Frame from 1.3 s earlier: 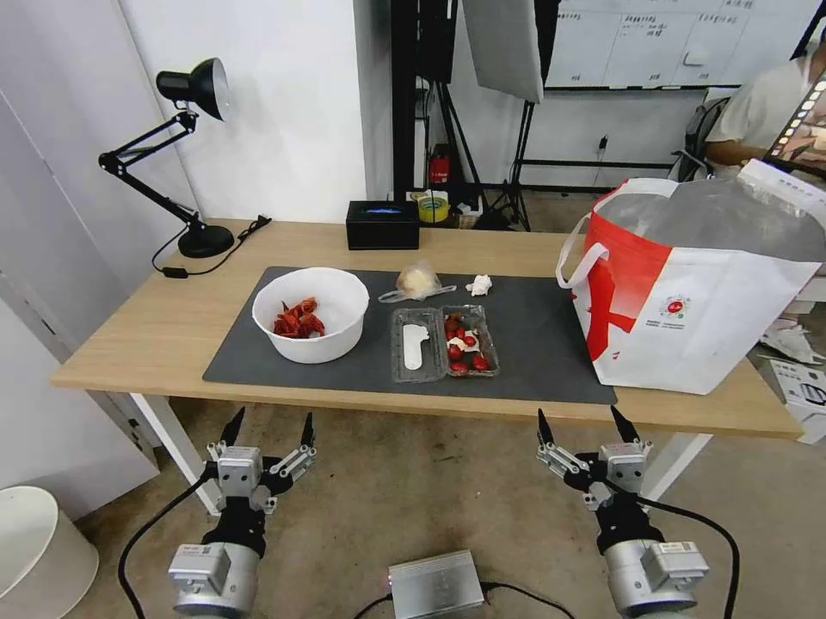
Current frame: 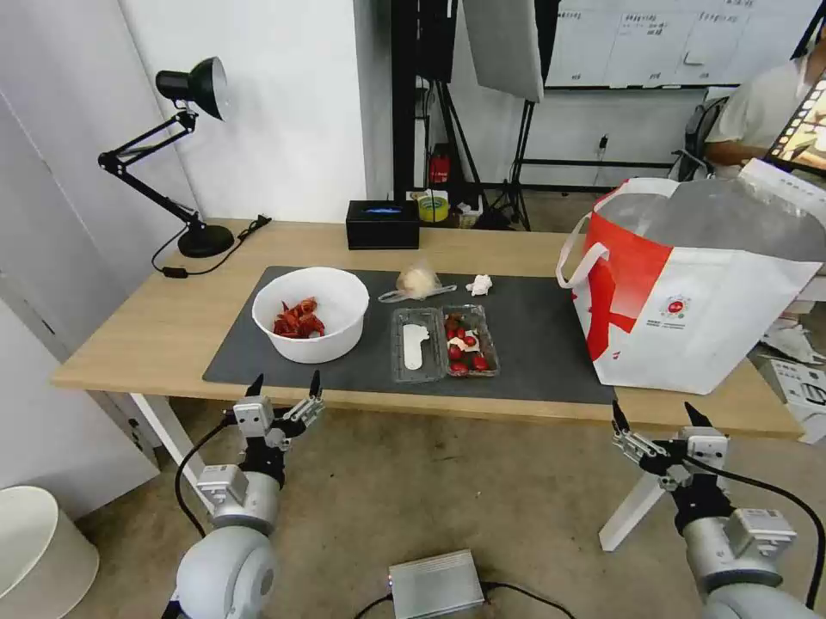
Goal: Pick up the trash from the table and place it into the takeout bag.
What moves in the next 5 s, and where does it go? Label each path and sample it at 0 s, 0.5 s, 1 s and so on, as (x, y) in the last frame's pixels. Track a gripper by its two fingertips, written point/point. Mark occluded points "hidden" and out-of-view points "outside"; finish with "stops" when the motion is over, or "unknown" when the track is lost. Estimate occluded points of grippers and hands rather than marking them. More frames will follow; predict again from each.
robot's left gripper: (260, 378)/(318, 372) (304, 375)/(358, 368) (396, 397)/(438, 373) (428, 377)/(466, 350) (405, 362)/(443, 343) (421, 377)/(459, 359) (430, 391)/(467, 370) (427, 384)/(461, 360) (419, 373)/(453, 348) (415, 365)/(448, 341) (421, 355)/(440, 343)
robot's right gripper: (688, 407)/(616, 405) (670, 391)/(599, 391) (679, 385)/(608, 384) (685, 387)/(613, 385) (685, 391)/(615, 389) (685, 394)/(616, 391) (685, 395)/(616, 392) (688, 398)/(621, 393) (686, 401)/(621, 396) (680, 402)/(621, 397) (679, 403)/(621, 398)

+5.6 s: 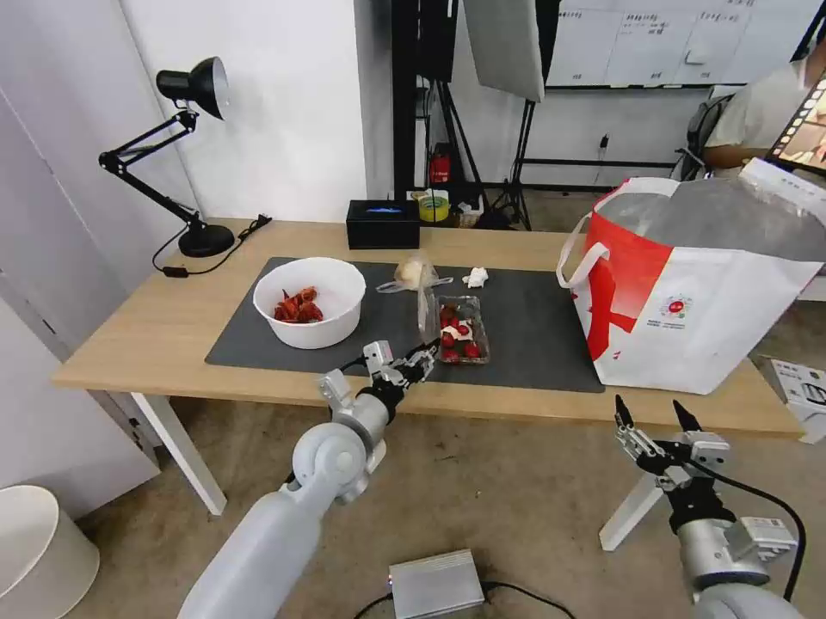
robot's left gripper: (423, 345)/(439, 339) (429, 340)/(456, 336) (433, 338)/(463, 337) (455, 331)/(467, 332) (452, 334)/(452, 334) (455, 338)/(455, 338) (456, 332)/(457, 332) (467, 329)/(467, 330) (480, 340)/(480, 340) (483, 343)/(483, 343) (487, 347)/(487, 347)
robot's right gripper: (675, 405)/(619, 400) (676, 407)/(621, 401) (678, 408)/(622, 402) (657, 388)/(607, 381) (623, 344)/(589, 329) (591, 322)/(569, 295) (539, 320)/(525, 285) (511, 330)/(500, 293) (500, 333)/(487, 298) (495, 341)/(478, 308) (493, 341)/(474, 312)

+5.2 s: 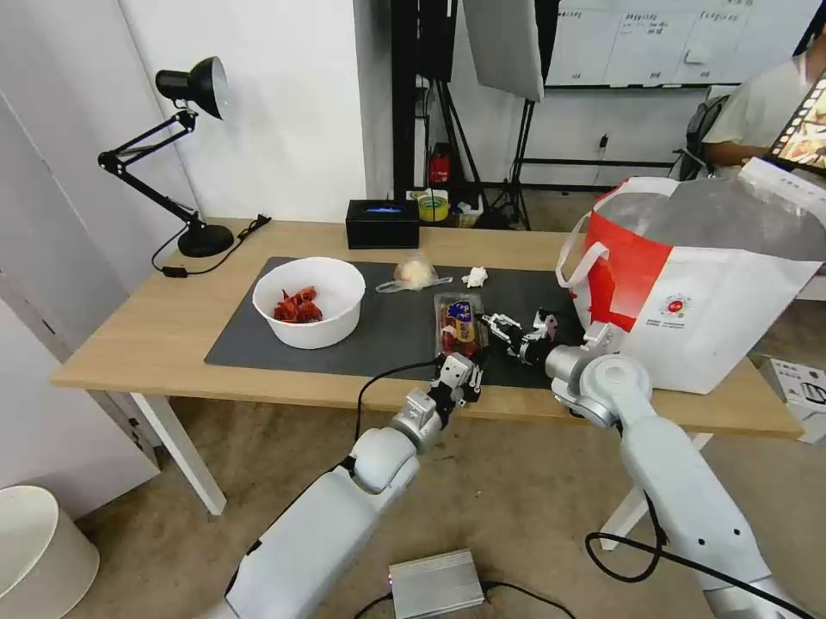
clear plastic tomato box: (462, 328) (462, 326) (463, 322) (463, 319) (464, 303) (486, 265) (541, 207) (646, 154) (746, 164) hidden hidden
robot's left gripper: (488, 347)/(488, 347) (489, 351)/(489, 351) (483, 335)/(488, 338) (386, 322)/(419, 334) (319, 335)/(372, 349) (281, 350)/(336, 362) (274, 345)/(329, 355) (283, 345)/(337, 356) stops
robot's right gripper: (492, 340)/(476, 318) (484, 335)/(479, 329) (483, 327)/(483, 327) (485, 316)/(485, 316) (483, 301)/(483, 301) (510, 262)/(510, 262) (572, 200)/(572, 200) (679, 156)/(679, 155) (817, 164)/(817, 164) (813, 189)/(813, 189) (787, 217)/(786, 211)

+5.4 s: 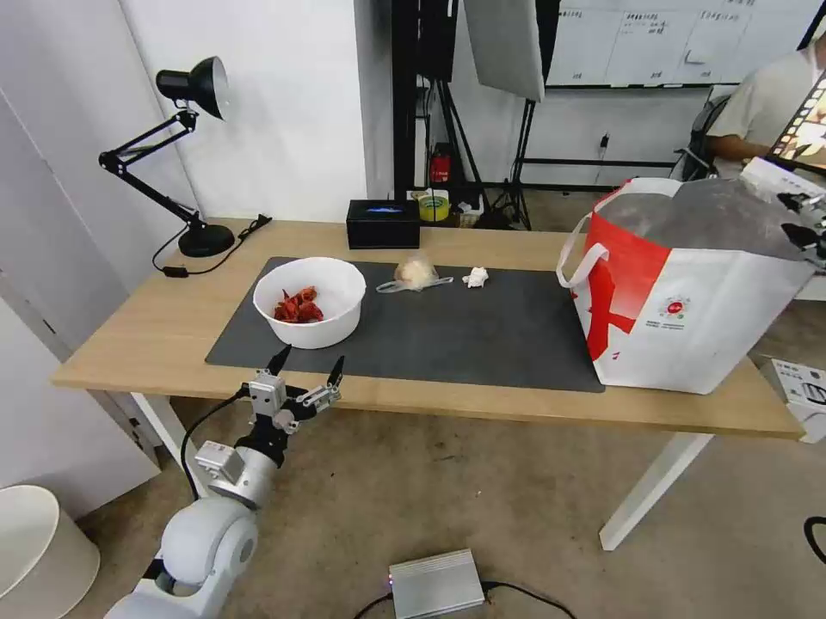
robot's left gripper: (287, 347)/(342, 358) (283, 348)/(339, 358) (284, 351)/(340, 361) (284, 355)/(341, 366) (290, 357)/(346, 369) (283, 354)/(339, 365) (285, 357)/(342, 368) (282, 361)/(339, 370) (267, 356)/(326, 363) (257, 355)/(317, 361) (256, 355)/(316, 361)
robot's right gripper: (789, 223)/(785, 192) (779, 204)/(748, 170) (713, 257)/(657, 252) (686, 317)/(616, 325) (657, 373)/(592, 371) (618, 382)/(554, 381) (617, 377)/(553, 378) (617, 344)/(560, 343) (588, 293)/(538, 293) (548, 266)/(502, 261) (524, 255)/(480, 248)

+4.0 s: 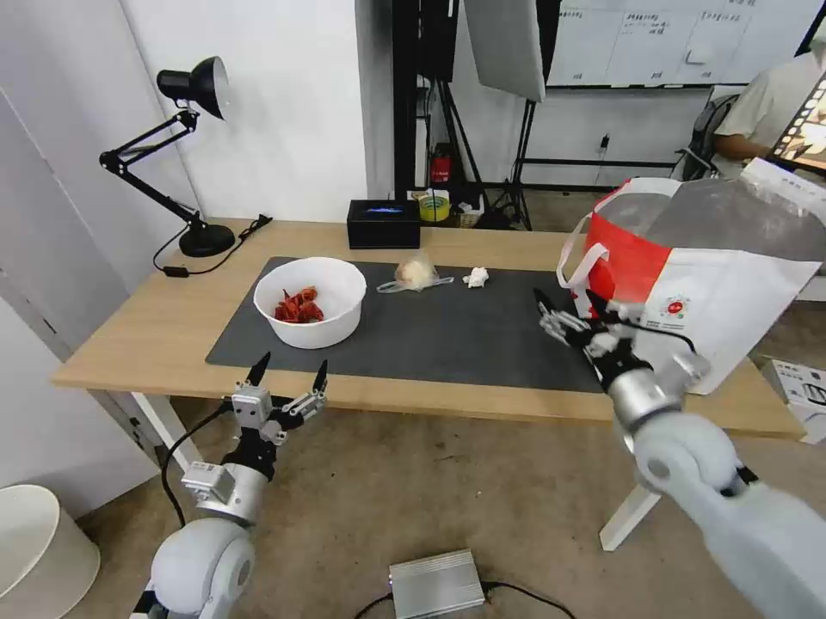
robot's right gripper: (588, 293)/(538, 293) (548, 266)/(502, 261) (524, 255)/(480, 248) (519, 250)/(475, 243) (507, 254)/(466, 247) (506, 265)/(466, 258) (498, 270)/(458, 263) (500, 272)/(461, 265) (487, 274)/(465, 270) (478, 277)/(477, 277) (480, 267)/(479, 267)

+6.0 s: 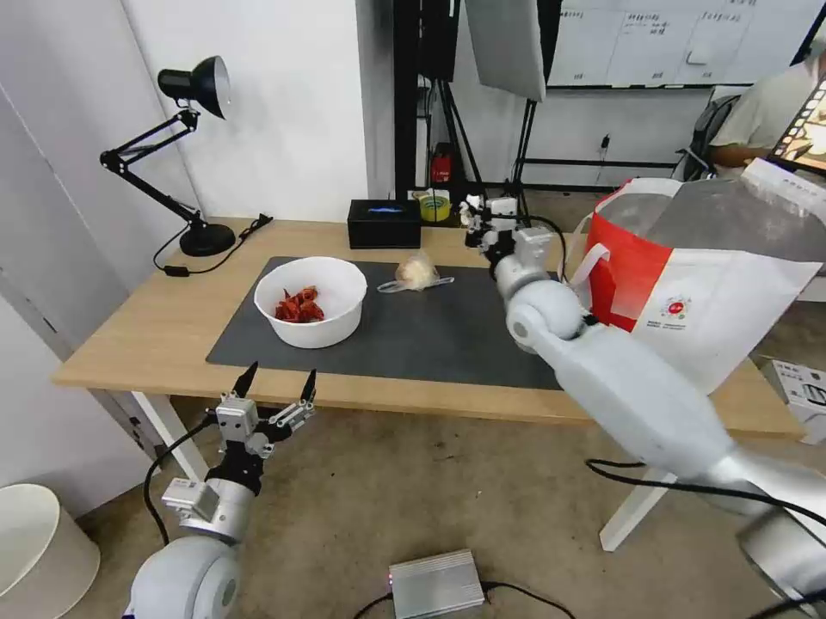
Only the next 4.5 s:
crumpled white tissue: (472, 208) (575, 183) (678, 159) (760, 146) (758, 174) hidden hidden hidden hidden hidden
robot's left gripper: (254, 366)/(314, 372) (258, 371)/(317, 376) (270, 377)/(327, 383) (275, 378)/(331, 384) (275, 381)/(331, 386) (274, 381)/(330, 386) (273, 381)/(330, 386) (274, 381)/(331, 386) (269, 378)/(327, 383) (273, 372)/(331, 377)
robot's right gripper: (469, 203)/(469, 203) (538, 199)/(538, 199) (653, 150)/(653, 151) (756, 144)/(755, 144) (766, 186)/(766, 186) (787, 200)/(746, 194) (774, 167)/(702, 161) (717, 198)/(648, 207) (678, 273)/(610, 283) (677, 348)/(608, 346)

